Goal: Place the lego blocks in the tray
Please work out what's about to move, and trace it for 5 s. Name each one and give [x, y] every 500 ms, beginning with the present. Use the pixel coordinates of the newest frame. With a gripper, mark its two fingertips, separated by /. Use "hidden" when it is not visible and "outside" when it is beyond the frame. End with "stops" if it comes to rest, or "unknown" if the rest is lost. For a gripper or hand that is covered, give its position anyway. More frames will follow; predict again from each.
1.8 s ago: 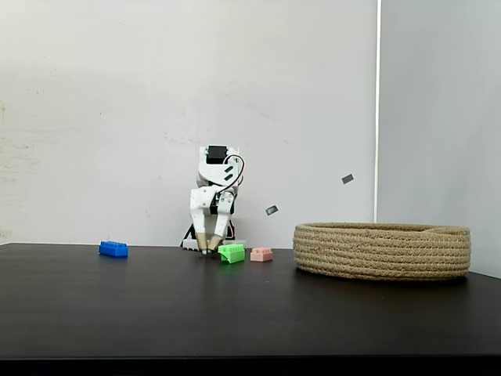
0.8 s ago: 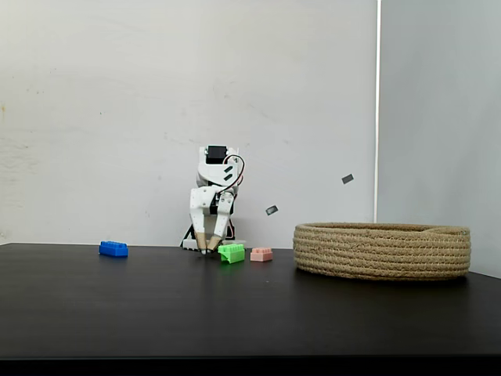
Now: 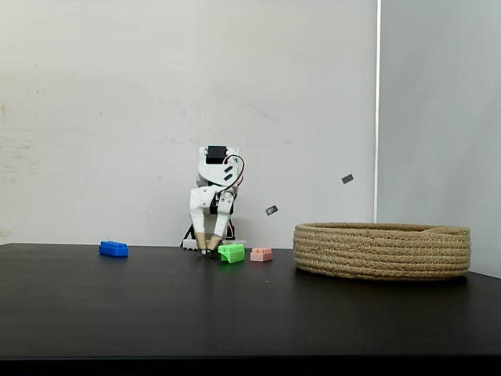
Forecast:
pink lego block: [261, 255] [261, 255] [261, 255] [261, 255] [260, 254] [256, 253] [271, 196] [330, 184] hidden hidden hidden
gripper: [207, 249]/[207, 249] [218, 239]/[227, 238] [237, 228]/[252, 226] [246, 239]/[265, 238] [250, 246]/[267, 247] [253, 253]/[260, 253] [261, 207]/[268, 206] [322, 185]/[330, 182] [326, 206]/[366, 198] [217, 217]/[244, 214] [210, 242]/[235, 243]

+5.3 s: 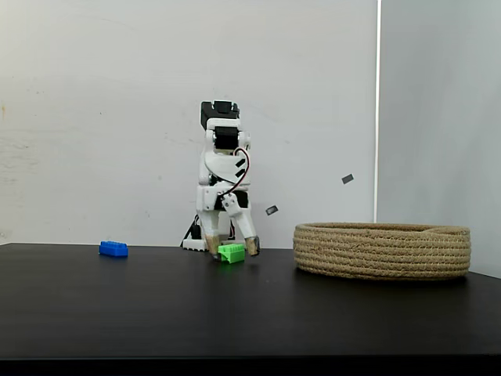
green lego block: [232, 253] [224, 250] [287, 179] hidden hidden hidden hidden hidden hidden hidden hidden
blue lego block: [114, 249] [114, 249] [114, 249] [114, 249] [114, 249] [114, 249] [114, 249] [114, 249] [104, 249] [172, 231] [259, 208]
gripper: [217, 253]/[241, 255] [222, 253]/[228, 253] [278, 191]/[285, 189] [334, 214]/[361, 209] [260, 203]/[301, 199] [147, 204]/[180, 210] [112, 230]/[145, 236] [101, 245]/[133, 249] [103, 253]/[111, 254] [116, 238]/[124, 238] [239, 167]/[247, 167]

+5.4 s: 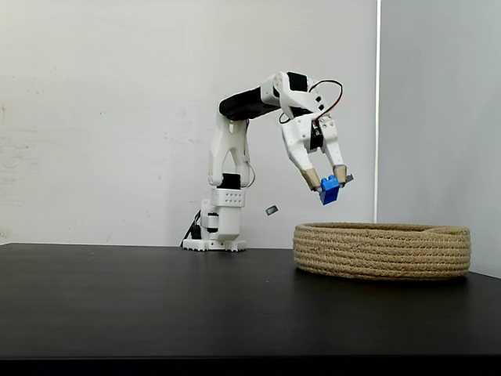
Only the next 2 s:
gripper: [321, 193]/[329, 191] [316, 205]/[356, 196] [224, 223]/[224, 223] [210, 251]/[210, 251] [209, 249]/[209, 249]

